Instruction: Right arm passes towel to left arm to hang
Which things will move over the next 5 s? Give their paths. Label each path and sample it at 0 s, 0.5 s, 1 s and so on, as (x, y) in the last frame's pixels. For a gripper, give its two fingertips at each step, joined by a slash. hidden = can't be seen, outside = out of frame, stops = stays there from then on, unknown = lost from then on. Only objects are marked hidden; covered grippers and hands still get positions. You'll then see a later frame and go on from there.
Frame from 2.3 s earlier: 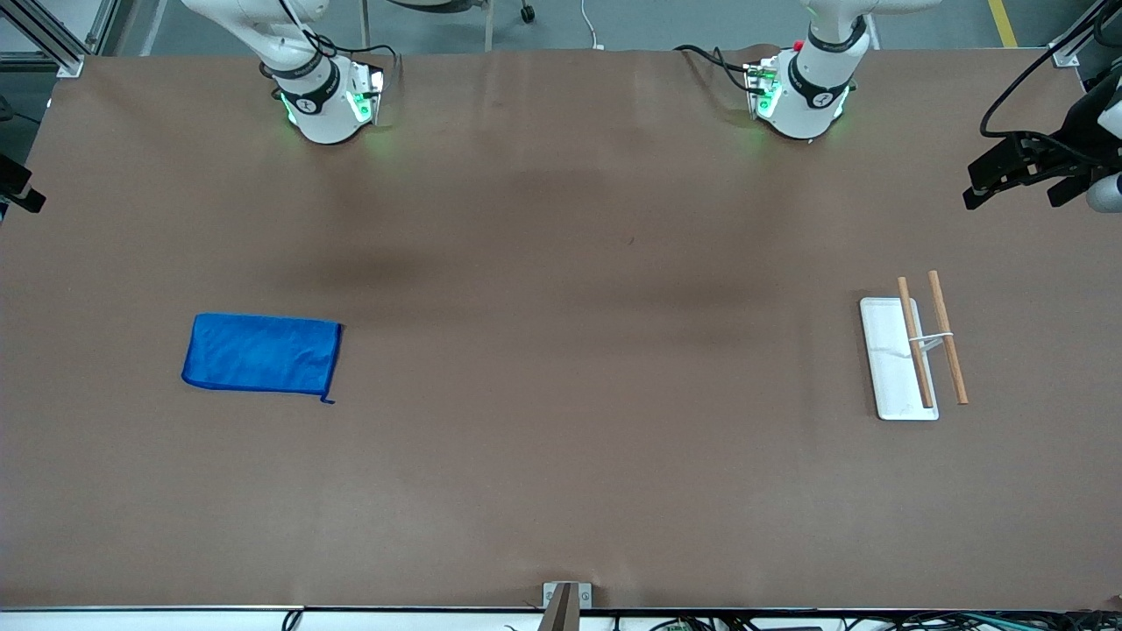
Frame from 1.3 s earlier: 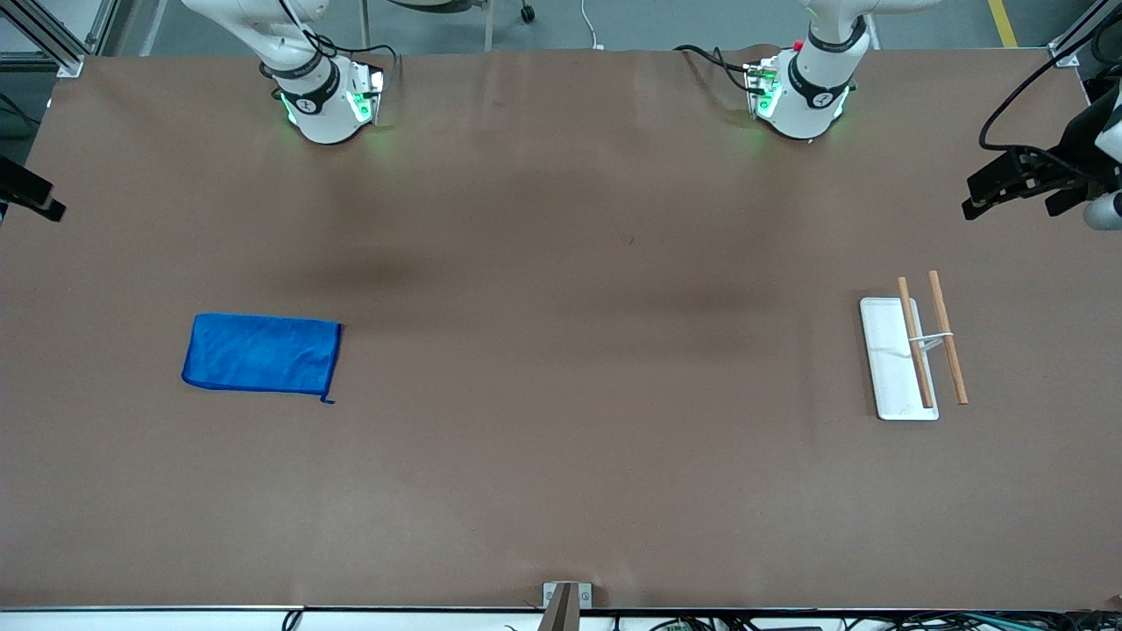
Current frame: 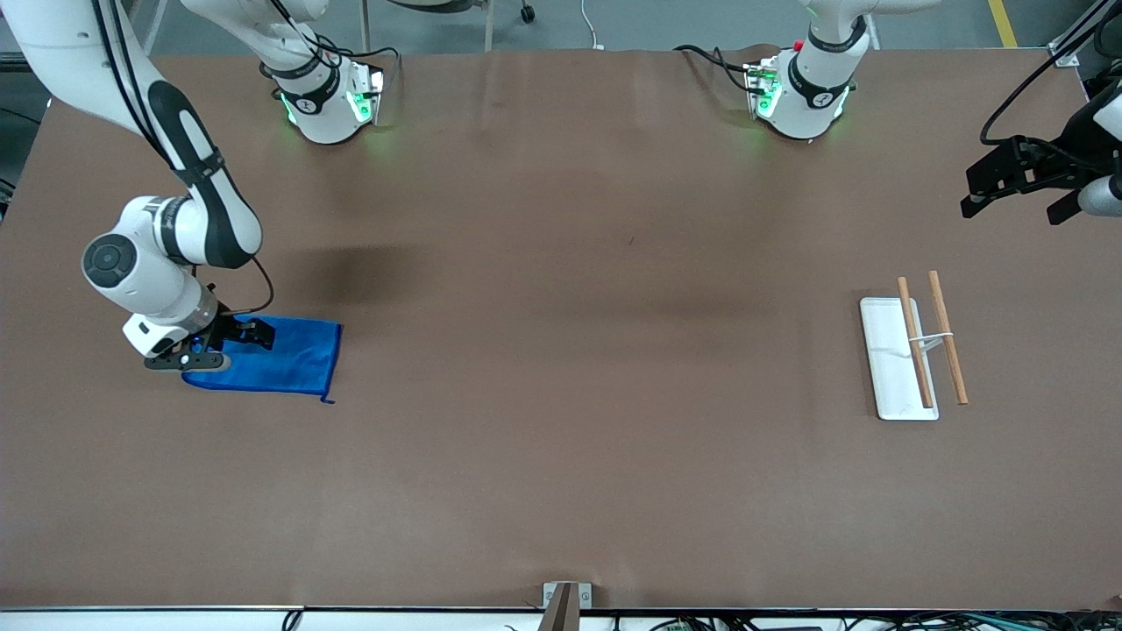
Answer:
blue towel: (261, 354) (261, 354) (263, 357) (278, 358) (299, 358) (383, 348) (518, 309) (613, 259) (660, 221) (671, 210) (673, 206)
robot's left gripper: (968, 210)/(1047, 217) (965, 212)/(1043, 219) (964, 214)/(1042, 220) (961, 218)/(1038, 224) (954, 216)/(1030, 223) (885, 196)/(944, 214) (807, 159)/(842, 188) (754, 144)/(761, 173) (745, 161)/(735, 185) (723, 183)/(708, 201) (705, 195)/(690, 210)
robot's right gripper: (220, 346)/(266, 345) (232, 345)/(273, 344) (246, 347)/(261, 347) (255, 343)/(258, 343) (266, 341)/(269, 341) (370, 332)/(373, 332) (511, 295)/(513, 294) (614, 245)/(616, 244) (658, 204)/(659, 203) (669, 193)/(670, 192) (674, 188)/(674, 187)

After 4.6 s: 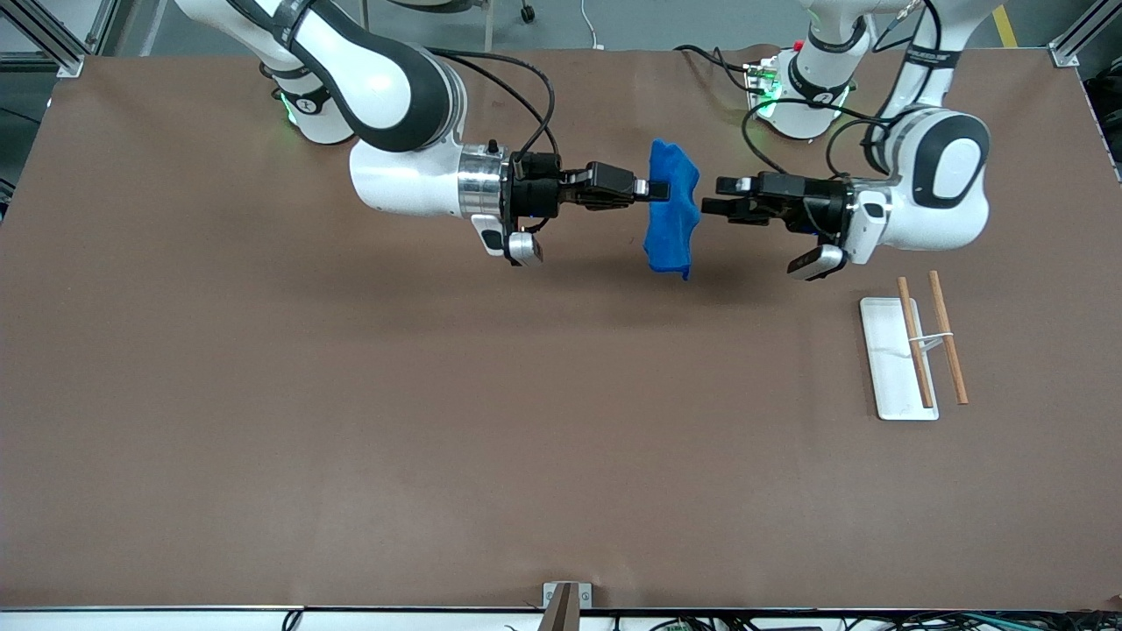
blue towel: (671, 209) (673, 205) (681, 205) (729, 232) (779, 260) (831, 288) (925, 315) (949, 326) (947, 327) (913, 331) (913, 331)
robot's left gripper: (718, 185)/(704, 204) (706, 196)/(690, 211) (701, 210)/(700, 212) (703, 208)/(703, 209) (747, 217)/(747, 218) (864, 242)/(865, 242) (962, 277)/(963, 277) (1024, 297)/(1024, 297) (1053, 296)/(1056, 297) (1044, 295)/(1075, 302) (1018, 283)/(1082, 286)
robot's right gripper: (670, 192)/(671, 191) (674, 187)/(674, 186) (675, 186)/(675, 185) (674, 188)/(675, 185) (634, 225)/(648, 205) (516, 316)/(542, 292) (380, 356)/(414, 336) (250, 359)/(295, 352) (114, 306)/(171, 303) (24, 251)/(94, 251) outside/(59, 227)

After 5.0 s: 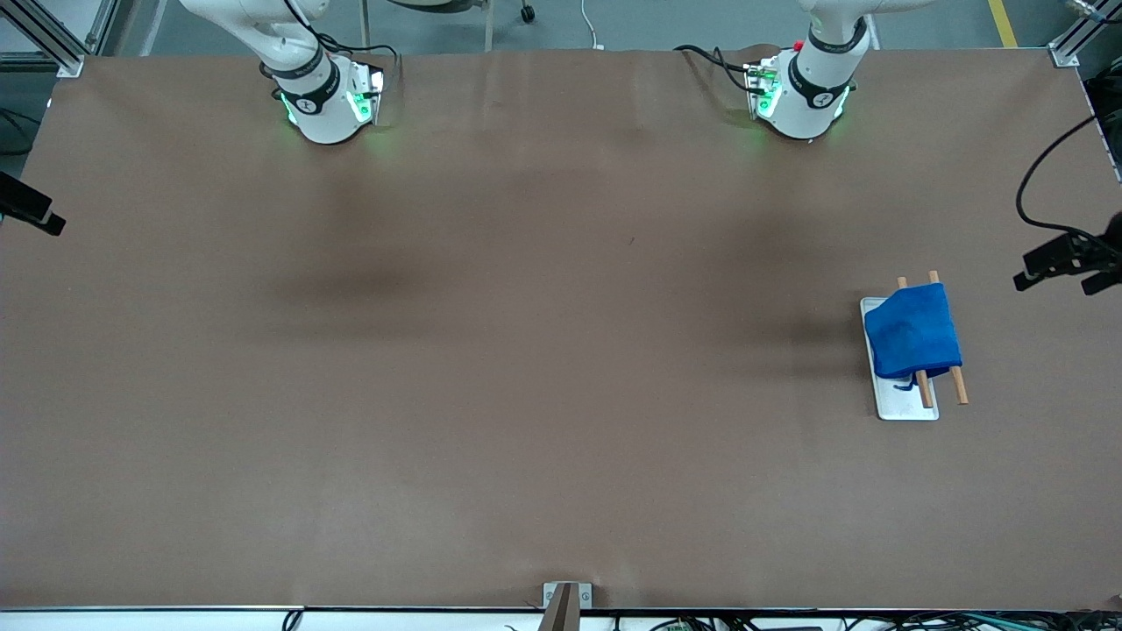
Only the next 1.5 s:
robot's left gripper: (1022, 285)/(1084, 288) (1001, 248)/(1072, 249) (1019, 209)/(1097, 213) (1010, 215)/(1086, 216)
robot's right gripper: outside/(59, 228) outside/(35, 221) stops

